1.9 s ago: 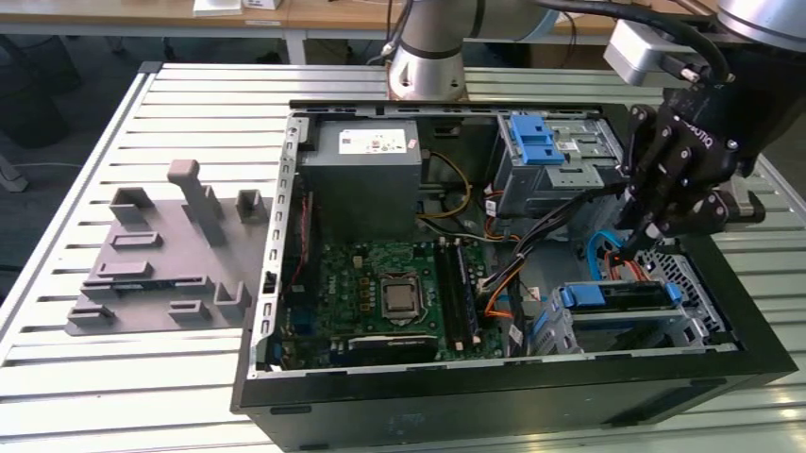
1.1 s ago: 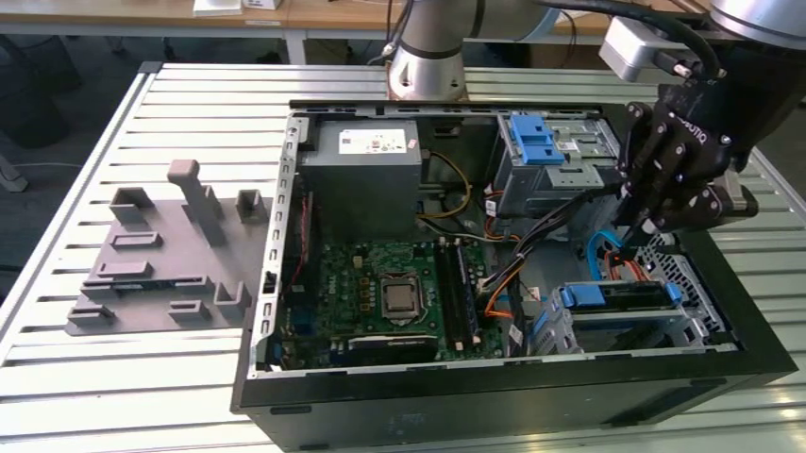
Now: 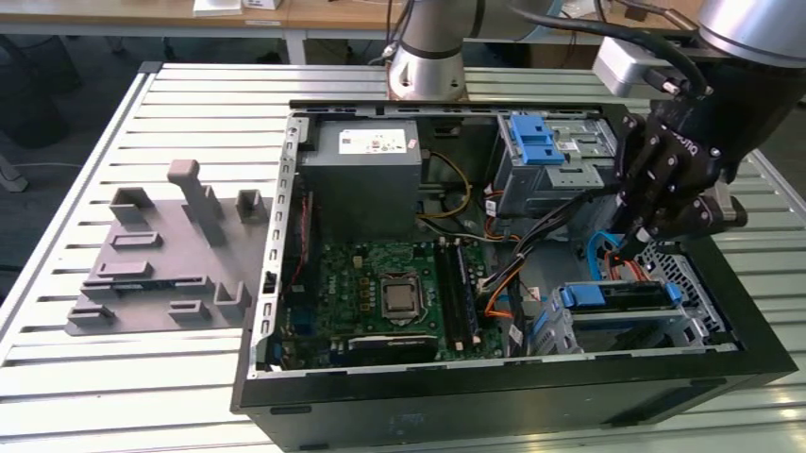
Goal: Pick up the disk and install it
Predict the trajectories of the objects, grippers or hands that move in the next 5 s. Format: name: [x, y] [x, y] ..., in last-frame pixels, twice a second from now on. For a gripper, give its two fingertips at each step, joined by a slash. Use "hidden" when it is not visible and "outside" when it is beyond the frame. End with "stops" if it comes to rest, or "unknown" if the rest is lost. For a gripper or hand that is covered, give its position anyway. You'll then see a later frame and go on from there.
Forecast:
gripper: [620, 232]/[630, 250] [617, 237]/[627, 254] [618, 241]/[625, 252] [620, 245]/[623, 250] [623, 252]/[626, 257] [622, 250]/[625, 255] [620, 250]/[622, 255] [624, 261]/[626, 267] [624, 265]/[626, 271] [623, 270]/[626, 276] [625, 276]/[628, 281]

